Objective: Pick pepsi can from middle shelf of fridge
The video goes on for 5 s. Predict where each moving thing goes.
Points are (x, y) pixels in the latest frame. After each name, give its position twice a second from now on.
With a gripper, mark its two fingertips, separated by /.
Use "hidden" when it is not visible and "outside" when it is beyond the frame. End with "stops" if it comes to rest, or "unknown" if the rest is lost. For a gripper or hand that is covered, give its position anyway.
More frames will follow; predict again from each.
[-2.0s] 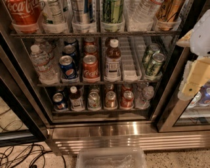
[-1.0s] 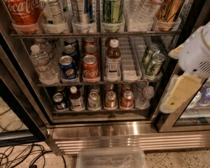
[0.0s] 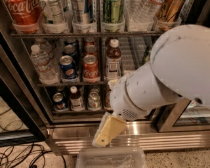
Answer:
robot gripper: (96, 145)/(109, 83) (90, 148)/(104, 86) (74, 157)/(92, 95) (64, 144)/(88, 92) (60, 135)/(87, 88) (58, 126)/(88, 82) (57, 118)/(89, 77) (49, 120)/(82, 79) (28, 129)/(64, 86) (30, 126)/(67, 85) (31, 123)/(69, 84)

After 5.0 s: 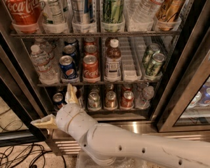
robot gripper: (31, 123)/(69, 84) (35, 117)/(73, 83) (41, 108)/(76, 80) (45, 100)/(75, 77) (50, 94)/(76, 75) (52, 90)/(77, 75) (52, 87)/(76, 73) (53, 82)/(76, 70) (54, 78)/(76, 67) (55, 75)/(77, 66) (56, 72)/(78, 64)

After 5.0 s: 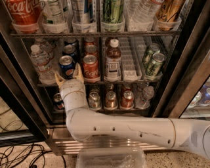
blue pepsi can: (68, 68) (67, 68) (67, 68) (67, 68) (66, 66) (66, 63) (65, 60) (80, 62) (85, 64) (84, 68) (83, 80)
blue pepsi can: (71, 57) (71, 57) (71, 57) (71, 57) hidden hidden hidden (69, 67) stops
dark pepsi can: (73, 48) (73, 48) (73, 48) (73, 48) (72, 49) (72, 50) (72, 52) (71, 56) stops
robot gripper: (56, 72)/(78, 64) (57, 71)/(77, 63) (57, 71)/(76, 63) (57, 71)/(76, 63) (56, 69)/(75, 61) (55, 67)/(75, 58) (53, 65)/(74, 54) (70, 69)/(88, 54) (76, 73)/(91, 55) (74, 77)/(90, 59) (72, 90)/(89, 71)

